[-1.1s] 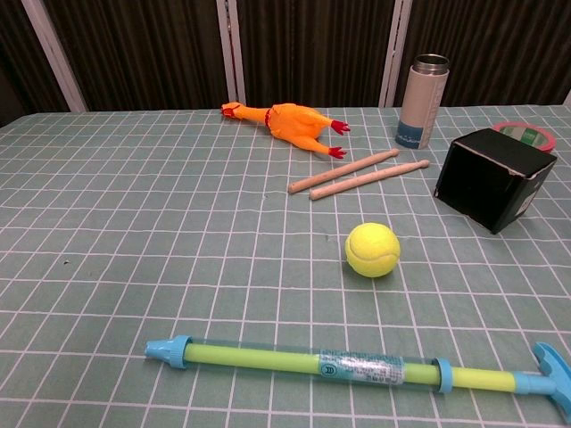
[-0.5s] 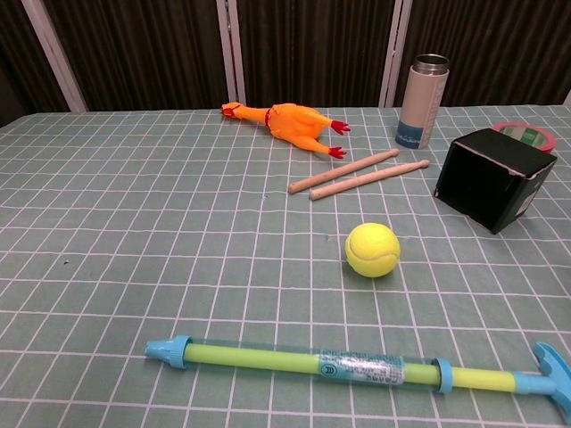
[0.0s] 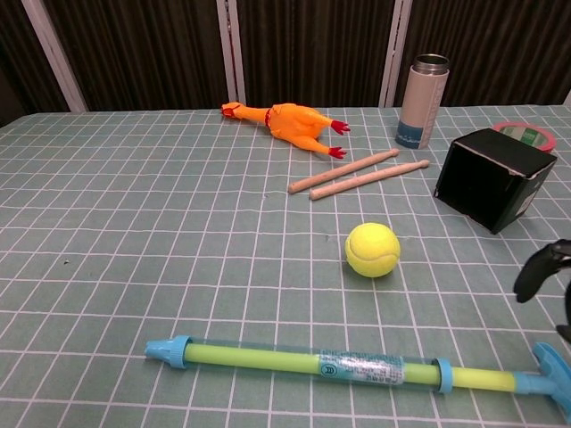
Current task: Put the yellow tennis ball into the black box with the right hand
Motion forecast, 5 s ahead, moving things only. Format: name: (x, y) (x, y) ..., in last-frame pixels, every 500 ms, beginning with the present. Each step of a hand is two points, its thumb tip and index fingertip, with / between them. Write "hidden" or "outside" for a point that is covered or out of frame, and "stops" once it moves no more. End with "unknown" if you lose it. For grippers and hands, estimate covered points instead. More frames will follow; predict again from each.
yellow tennis ball: (372, 250) (372, 250) (372, 250) (372, 249) (373, 247) (381, 235) hidden (443, 224) (477, 221) (496, 217) (497, 203)
green and blue water squirter: (361, 367) (361, 367) (361, 367) (361, 367) (361, 367) (361, 367) (358, 353) (358, 353) (365, 349) (371, 346) (372, 346)
black five-fingered robot hand: (558, 329)/(516, 290) (434, 308)/(402, 267) (362, 306)/(341, 262) (345, 287)/(329, 238) (350, 267)/(340, 216) (349, 235)/(344, 197) (351, 219)/(349, 184) (403, 230)/(395, 193) (447, 238)/(430, 198) (486, 256)/(462, 209) (509, 249)/(479, 201)

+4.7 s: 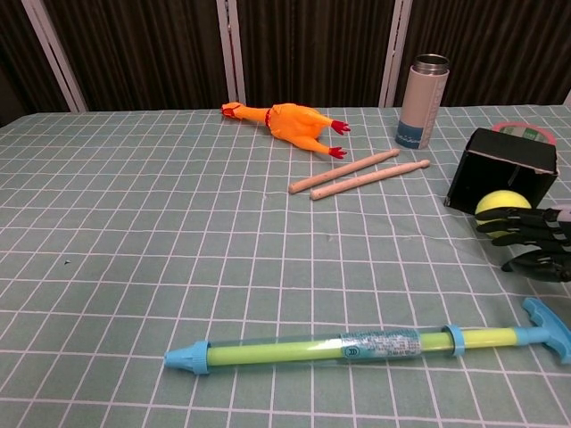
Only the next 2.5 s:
yellow tennis ball: (503, 215) (493, 194) (491, 188) (490, 181) (494, 185) (496, 185)
black five-fingered robot hand: (502, 267)/(476, 216) (514, 237)/(481, 192) (514, 229)/(478, 180) (514, 225)/(478, 174) (535, 232)/(497, 169) outside

